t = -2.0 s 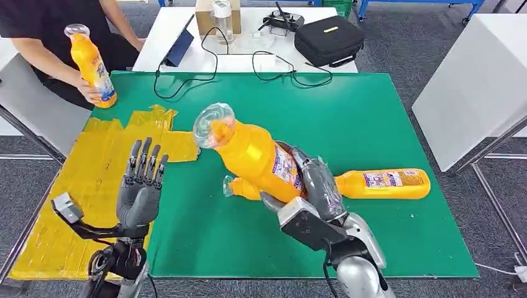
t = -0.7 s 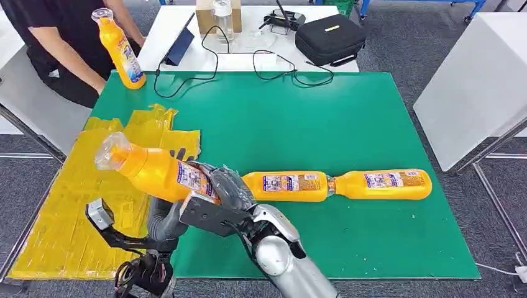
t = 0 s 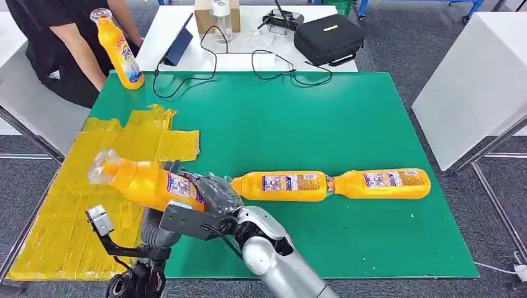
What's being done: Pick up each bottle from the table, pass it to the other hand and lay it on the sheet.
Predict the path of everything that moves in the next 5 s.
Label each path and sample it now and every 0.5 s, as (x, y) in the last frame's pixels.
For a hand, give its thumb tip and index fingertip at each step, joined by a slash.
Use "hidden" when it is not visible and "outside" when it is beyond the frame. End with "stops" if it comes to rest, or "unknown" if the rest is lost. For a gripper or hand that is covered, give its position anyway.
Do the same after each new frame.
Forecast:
orange bottle: (150, 184) (140, 196) (135, 198) (131, 198) (132, 189) (97, 190) (122, 193) (140, 189) (142, 186) (140, 182) (139, 178)
left robot hand: (181, 206)/(178, 161) (182, 210)/(168, 167) (179, 209)/(165, 168) (175, 208)/(163, 169) (162, 194)/(154, 163) (128, 192)/(106, 163) (154, 194)/(142, 159) (163, 209)/(162, 175) (169, 201)/(160, 165) (131, 188)/(128, 147) (82, 177)/(89, 130)
right robot hand: (179, 209)/(175, 170) (171, 217)/(166, 177) (167, 219)/(163, 178) (164, 219)/(160, 178) (181, 228)/(184, 183) (214, 216)/(225, 167) (225, 208)/(229, 160) (217, 208)/(216, 156) (207, 209)/(203, 157) (229, 206)/(231, 158) (259, 203)/(269, 159)
human hand on the left: (109, 84)/(107, 93) (106, 85)/(103, 96) (105, 86)/(102, 96) (105, 86)/(102, 96) (106, 85)/(104, 95) (106, 85)/(104, 95) (107, 85)/(105, 95) (107, 85)/(105, 95) (110, 83)/(109, 94) (118, 115)/(111, 126) (126, 154)/(111, 167)

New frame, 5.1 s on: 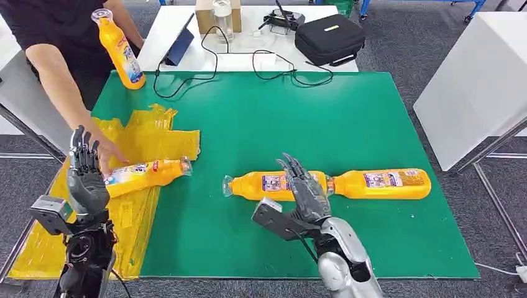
orange bottle: (138, 177) (154, 132) (171, 101) (102, 123) (89, 113) (96, 91) (101, 74) (99, 75) (94, 68) (92, 57) (97, 54)
orange bottle: (278, 186) (278, 186) (278, 186) (278, 186) (278, 185) (278, 184) (277, 184) (273, 185) (270, 184) (262, 172) (246, 142)
left robot hand: (72, 175)/(81, 126) (84, 172)/(98, 119) (96, 165)/(114, 111) (97, 163)/(118, 111) (96, 164)/(117, 113) (95, 165)/(117, 115) (94, 166)/(117, 117) (91, 167)/(116, 119) (91, 169)/(117, 121) (101, 172)/(126, 129) (127, 179)/(150, 149)
right robot hand: (265, 203)/(277, 160) (274, 206)/(291, 171) (277, 204)/(295, 171) (276, 199)/(295, 166) (280, 198)/(297, 165) (285, 198)/(299, 165) (289, 198)/(300, 166) (287, 197)/(296, 169) (285, 196)/(293, 169) (279, 190)/(288, 160) (264, 175)/(276, 137)
human hand on the left: (128, 162)/(111, 175) (137, 113)/(130, 134) (155, 78)/(148, 104) (100, 94)/(84, 123) (90, 95)/(81, 124) (95, 90)/(98, 118) (99, 86)/(112, 113) outside (94, 80)/(105, 95) (93, 74)/(100, 87) (100, 80)/(101, 92)
human hand on the right: (139, 47)/(146, 41) (139, 47)/(145, 41) (138, 47)/(145, 41) (139, 47)/(146, 41) (122, 36)/(123, 29) (100, 21)/(94, 14) (86, 12)/(76, 5) (93, 20)/(88, 14) outside outside outside

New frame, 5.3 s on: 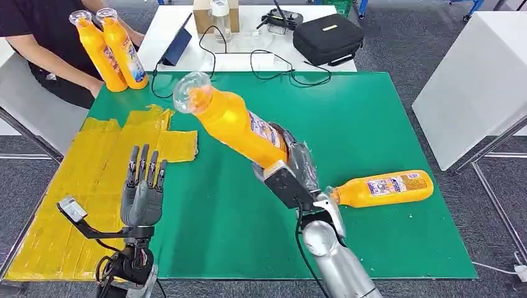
orange bottle: (236, 123) (231, 119) (212, 126) (179, 141) (165, 156) (160, 162) (165, 162) (172, 161) (171, 162) (162, 165) (134, 171)
left robot hand: (143, 183)/(164, 161) (152, 184)/(168, 161) (156, 183)/(174, 161) (162, 182)/(182, 159) (163, 181)/(179, 153) (170, 181)/(175, 148) (184, 182)/(181, 144) (191, 177)/(192, 143) (191, 177)/(193, 147) (180, 180)/(179, 152) (154, 182)/(140, 156)
right robot hand: (254, 166)/(268, 123) (248, 163)/(265, 121) (236, 168)/(249, 127) (212, 180)/(220, 141) (198, 190)/(206, 155) (190, 194)/(200, 161) (191, 191)/(203, 160) (198, 188)/(209, 157) (196, 190)/(209, 159) (192, 196)/(206, 159) (208, 196)/(218, 148)

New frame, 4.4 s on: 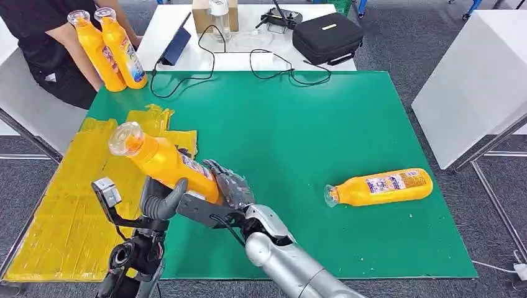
orange bottle: (167, 164) (142, 172) (103, 165) (115, 172) (131, 179) (149, 186) (150, 185) (151, 185) (143, 169) (107, 116) (95, 79)
left robot hand: (184, 179)/(185, 151) (161, 184)/(154, 156) (127, 175)/(86, 152) (137, 185)/(119, 153) (148, 196)/(136, 160) (160, 207)/(144, 170) (104, 212)/(95, 171) (49, 216)/(46, 171) (41, 209)/(44, 166) (51, 210)/(51, 172) (49, 212)/(51, 175)
right robot hand: (189, 196)/(203, 161) (204, 198)/(215, 151) (223, 185)/(231, 137) (222, 178)/(231, 128) (222, 175)/(231, 127) (223, 176)/(232, 129) (266, 199)/(278, 147) (310, 222)/(324, 166) (367, 240)/(384, 180) (438, 227)/(457, 176) (479, 197)/(502, 164)
human hand on the left: (104, 84)/(101, 94) (104, 84)/(101, 94) (104, 84)/(101, 94) (104, 84)/(101, 94) (104, 84)/(101, 94) (104, 84)/(101, 94) (119, 116)/(108, 127) (133, 147)/(116, 160) (126, 152)/(111, 170) (100, 122)/(106, 142) (96, 95)/(112, 115)

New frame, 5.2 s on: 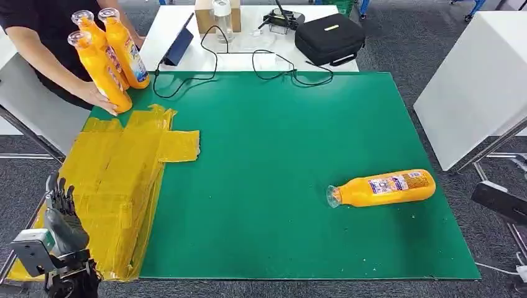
orange bottle: (385, 189) (385, 189) (385, 189) (385, 189) (384, 188) (381, 188) (375, 192) (359, 188) (328, 173) (297, 158) (262, 149)
left robot hand: (48, 211)/(53, 174) (49, 207)/(55, 170) (54, 203)/(60, 165) (60, 200)/(65, 162) (61, 200)/(67, 164) (63, 200)/(69, 164) (62, 198)/(68, 162) (80, 197)/(82, 161) (126, 198)/(119, 161) (173, 200)/(155, 161) (198, 196)/(174, 159)
right robot hand: (486, 186)/(511, 160) (467, 186)/(490, 160) (443, 189)/(464, 162) (421, 195)/(437, 165) (407, 192)/(411, 156) (401, 199)/(399, 161) (394, 205)/(391, 173) (376, 205)/(375, 175) (341, 197)/(345, 162) (306, 189)/(316, 149) (272, 186)/(284, 144)
human hand on the left: (101, 88)/(117, 109) (99, 81)/(107, 94) (101, 80)/(102, 88) (107, 82)/(105, 91) outside outside outside (107, 87)/(105, 97) outside outside outside
human hand on the right: (139, 45)/(147, 38) (140, 45)/(147, 38) (140, 45)/(148, 37) (140, 43)/(149, 34) (140, 39)/(150, 31) (140, 42)/(149, 34) (141, 47)/(148, 41) (144, 50)/(151, 44) (151, 48)/(158, 42) (157, 45)/(165, 40) (159, 47)/(169, 41)

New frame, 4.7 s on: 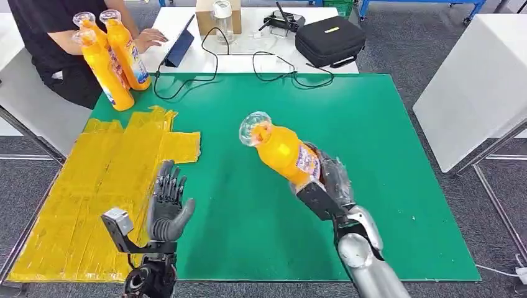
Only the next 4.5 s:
orange bottle: (285, 151) (247, 147) (209, 142) (193, 146) (167, 172) (153, 182) (145, 186) (144, 184) (133, 190) (122, 195)
left robot hand: (192, 200)/(170, 161) (203, 194)/(177, 157) (214, 187)/(185, 153) (209, 190)/(177, 156) (199, 192)/(171, 149) (191, 195)/(168, 150) (184, 197)/(165, 155) (181, 193)/(162, 162) (161, 202)/(143, 166) (142, 211)/(124, 170)
right robot hand: (292, 186)/(304, 143) (258, 186)/(270, 145) (223, 186)/(236, 147) (208, 186)/(221, 147) (191, 201)/(198, 162) (182, 208)/(185, 171) (175, 212)/(178, 176) (174, 212)/(177, 175) (206, 222)/(208, 172) (238, 231)/(238, 170)
human hand on the right: (160, 44)/(168, 40) (158, 49)/(169, 41) (157, 53)/(171, 43) (151, 49)/(160, 40) (143, 41)/(151, 33) (140, 43)/(148, 36) (139, 46)/(146, 39) (140, 42)/(147, 35) stops

